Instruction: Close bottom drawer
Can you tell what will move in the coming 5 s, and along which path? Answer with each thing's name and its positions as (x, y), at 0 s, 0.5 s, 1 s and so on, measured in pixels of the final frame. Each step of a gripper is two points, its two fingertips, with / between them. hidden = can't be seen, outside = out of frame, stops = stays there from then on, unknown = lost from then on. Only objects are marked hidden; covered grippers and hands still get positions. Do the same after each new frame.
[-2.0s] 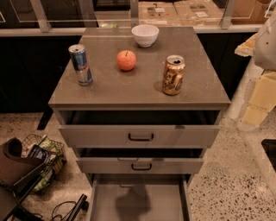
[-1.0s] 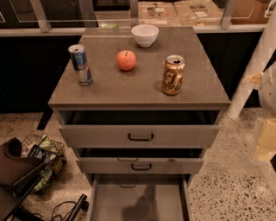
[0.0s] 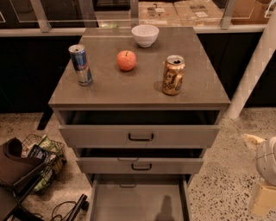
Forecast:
robot gripper with yellow fingers: (243, 135)/(245, 138) (239, 155)/(241, 158) (235, 176)/(237, 179) (222, 191)/(224, 194) (215, 198)/(216, 201) (210, 198)/(212, 201) (206, 199)/(207, 202) (202, 198)/(203, 201) (195, 200)/(196, 203) (187, 205)/(189, 208) (182, 210)/(183, 213)

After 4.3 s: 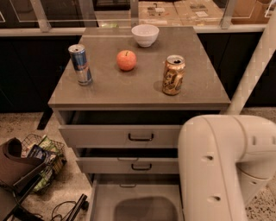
robot gripper with yellow fingers: (189, 203)/(191, 206) (183, 208)/(185, 211) (178, 213)/(179, 216) (173, 217)/(174, 219) (169, 218)/(170, 219) (165, 219)/(166, 219) (164, 219)/(165, 219) stops

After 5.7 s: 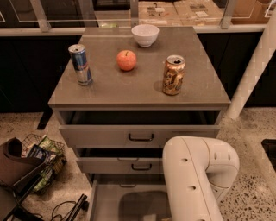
grey drawer with black handle: (139, 202) (139, 198) (139, 195) (139, 192) (139, 189) stops
robot gripper with yellow fingers: (162, 219)/(164, 219) (162, 212)/(163, 219) (161, 204)/(162, 217) (161, 201)/(161, 207) (160, 190)/(160, 194) (160, 186)/(160, 190) (159, 185)/(160, 189) (167, 190)/(167, 194) (177, 196)/(178, 200) (187, 201)/(187, 205) (191, 204)/(191, 208)

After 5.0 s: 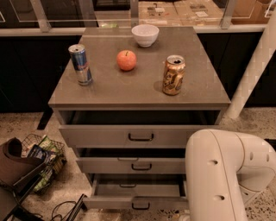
robot gripper with yellow fingers: (191, 204)/(191, 208) (176, 203)/(177, 207) (149, 201)/(150, 205) (152, 202)/(153, 206) (157, 204)/(158, 208) (156, 205)/(157, 209) (154, 203)/(155, 207) (154, 202)/(155, 206) stops

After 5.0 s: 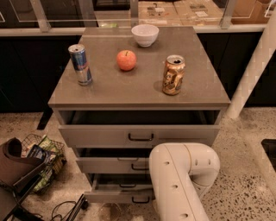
robot gripper with yellow fingers: (153, 201)/(154, 205) (154, 202)/(154, 205) (155, 203)/(156, 207) (160, 207)/(161, 211) (162, 209)/(163, 213) (162, 210)/(163, 214) (157, 209)/(157, 213) (153, 200)/(153, 204) (151, 199)/(151, 202) stops

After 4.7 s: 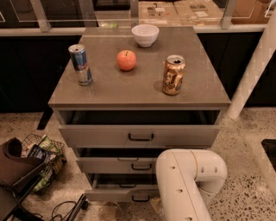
robot gripper with yellow fingers: (151, 199)/(151, 202) (151, 199)/(151, 202) (151, 199)/(151, 202) (151, 199)/(151, 202) (151, 199)/(151, 202) (150, 197)/(153, 205) (150, 192)/(158, 212) (150, 192)/(156, 211) (149, 193)/(152, 209) (149, 193)/(151, 202) (150, 196)/(151, 200)

